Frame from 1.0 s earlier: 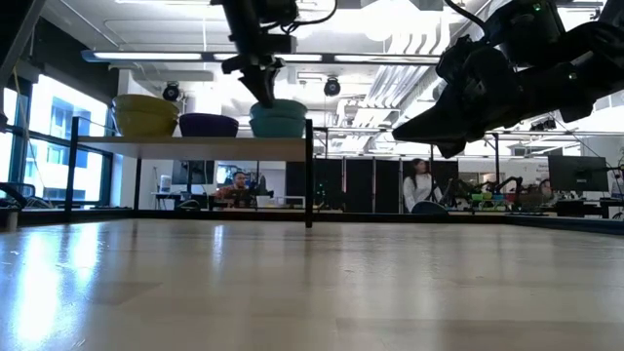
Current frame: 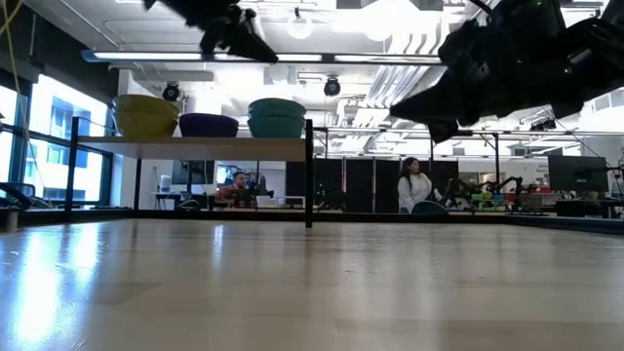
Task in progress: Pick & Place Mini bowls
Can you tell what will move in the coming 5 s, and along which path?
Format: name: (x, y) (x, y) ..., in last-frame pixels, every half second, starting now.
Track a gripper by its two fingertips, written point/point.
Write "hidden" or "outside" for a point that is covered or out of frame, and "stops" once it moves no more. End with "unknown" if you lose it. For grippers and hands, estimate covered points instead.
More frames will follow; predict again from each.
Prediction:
robot's left gripper: (276, 59)/(276, 59) (243, 59)/(243, 59) (205, 70)/(205, 70) (172, 69)/(172, 69) (169, 83)/(169, 83) (169, 77)/(169, 77) (169, 104)/(169, 104) stops
robot's right gripper: (390, 112)/(390, 112) (410, 92)/(410, 92) (444, 67)/(444, 67) (468, 76)/(468, 76) (475, 86)/(475, 86) (474, 100)/(474, 100) (473, 111)/(473, 111) stops

